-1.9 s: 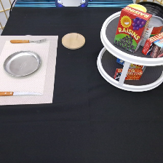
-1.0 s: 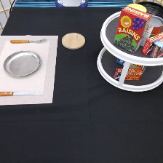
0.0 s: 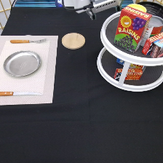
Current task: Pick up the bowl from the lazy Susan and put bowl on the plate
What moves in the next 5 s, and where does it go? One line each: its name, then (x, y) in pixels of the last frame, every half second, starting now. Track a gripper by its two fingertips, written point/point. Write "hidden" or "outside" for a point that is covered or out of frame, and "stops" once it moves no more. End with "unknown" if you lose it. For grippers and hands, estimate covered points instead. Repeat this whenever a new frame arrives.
black bowl: (151, 12) (151, 12) (151, 12) (149, 12) (146, 12) (137, 13) (131, 15) (131, 15) (130, 15) (128, 16) (126, 17)
red raisins box: (132, 29) (132, 29) (132, 29) (134, 30) (137, 31) (149, 34) (156, 35) (156, 35) (157, 35) (159, 34) (162, 34)
green canister with yellow lid: (134, 21) (134, 21) (134, 21) (134, 21) (134, 23) (137, 26) (141, 28) (141, 28) (142, 28) (144, 29) (146, 29)
red-labelled tin can: (151, 32) (151, 32) (151, 32) (151, 31) (152, 31) hidden (155, 27) (155, 27) (155, 27) hidden hidden
red butter box: (155, 43) (155, 43) (155, 43) (156, 43) (159, 42) (162, 39) hidden hidden hidden hidden hidden
red-orange butter box: (128, 74) (128, 74) (128, 74) (130, 75) (133, 75) (143, 75) (149, 74) (149, 74) (150, 73) (152, 72) (154, 71)
blue and yellow box: (132, 57) (132, 57) (132, 57) (132, 57) (132, 58) (134, 58) (135, 58) stops
pineapple can: hidden hidden hidden hidden hidden (111, 53) (110, 57) (110, 57) (110, 57) (111, 60) (112, 62)
gripper: (96, 18)/(116, 11) (99, 24)/(117, 12) (99, 31)/(116, 20) (97, 33)/(113, 24) (97, 37)/(113, 28) (97, 46)/(114, 37) (98, 49)/(115, 39) (96, 37)/(113, 26) (95, 34)/(111, 24) (96, 37)/(111, 28) (96, 41)/(112, 32)

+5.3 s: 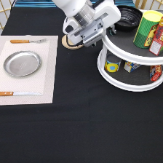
black bowl: (125, 18) (124, 21) (123, 24) (123, 24) (123, 24) (123, 24) (123, 24) (123, 24) (123, 24) (123, 24) (120, 16)
red raisins box: (162, 34) (162, 32) (162, 31) (162, 31) (162, 31) (162, 31) (162, 31) (162, 31) (162, 31) (162, 31) hidden
green canister with yellow lid: (147, 29) (152, 29) (155, 29) stops
red-orange butter box: (156, 70) (157, 65) (158, 62) stops
pineapple can: (113, 63) (118, 67) (123, 70) stops
gripper: (96, 45)/(112, 36) (99, 52)/(116, 42) (96, 47)/(114, 35) (90, 33)/(108, 18) (86, 20)/(107, 6) (93, 16)/(113, 4) (96, 18)/(117, 8) (96, 20)/(116, 14) (98, 24)/(117, 18) (100, 23)/(113, 20) (106, 22)/(106, 22)

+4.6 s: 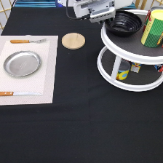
black bowl: (123, 24) (120, 14) (113, 6) (92, 5) (72, 12) (56, 20) (41, 26) (28, 30) (16, 36) (15, 45) (18, 56)
gripper: (102, 23)/(111, 20) (106, 21)/(106, 21) (96, 2)/(96, 1) (74, 2)/(74, 2) (59, 6)/(59, 6) (49, 14)/(49, 14) (36, 19)/(36, 19) (28, 21)/(28, 21) (22, 25)/(22, 25) (21, 35)/(21, 35) (24, 48)/(24, 48)

